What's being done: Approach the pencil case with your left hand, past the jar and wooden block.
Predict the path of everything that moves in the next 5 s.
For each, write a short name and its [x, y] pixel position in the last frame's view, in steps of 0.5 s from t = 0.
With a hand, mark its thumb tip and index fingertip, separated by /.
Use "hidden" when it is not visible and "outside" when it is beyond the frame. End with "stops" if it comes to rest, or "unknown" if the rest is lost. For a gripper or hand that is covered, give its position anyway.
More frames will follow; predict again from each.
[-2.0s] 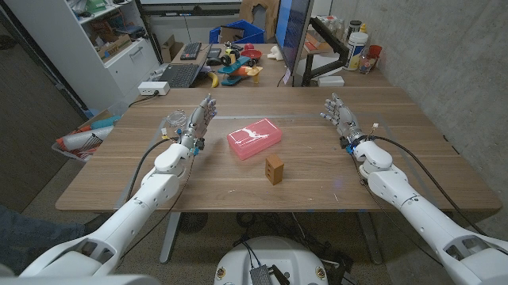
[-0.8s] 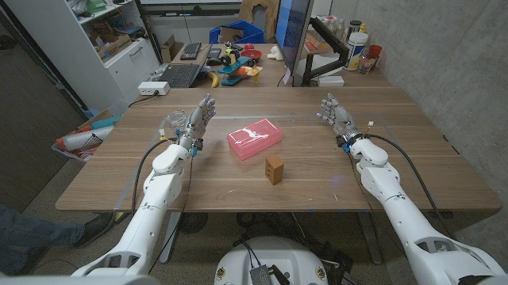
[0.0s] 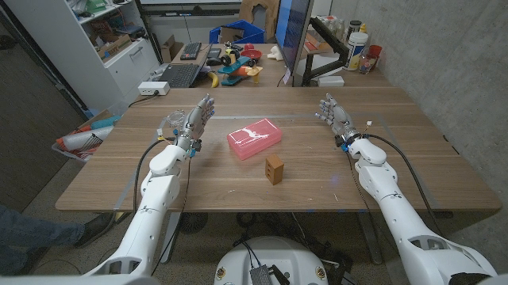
left robot hand: [208, 94]/[212, 99] [209, 93]/[213, 97] [209, 93]/[213, 97] [210, 93]/[213, 96] [211, 93]/[214, 96] [213, 92]/[214, 95] [214, 92]/[214, 93] [216, 92]/[215, 92] [219, 93]/[216, 92] [224, 94]/[220, 91] [228, 96]/[223, 92]

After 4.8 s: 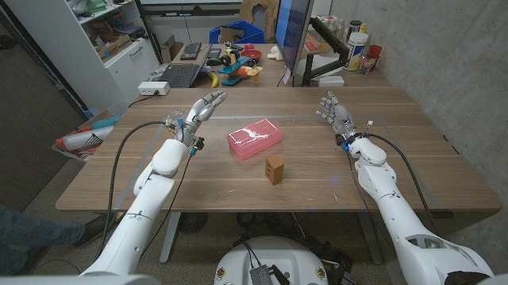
left robot hand: [226, 95]/[221, 92] [230, 97]/[225, 93] [233, 99]/[228, 95] [237, 101]/[231, 97] [241, 103]/[235, 97] [245, 105]/[238, 98] [249, 107]/[242, 98] [253, 109]/[245, 99] [256, 111]/[249, 102] [259, 115]/[253, 105] [262, 119]/[256, 108]

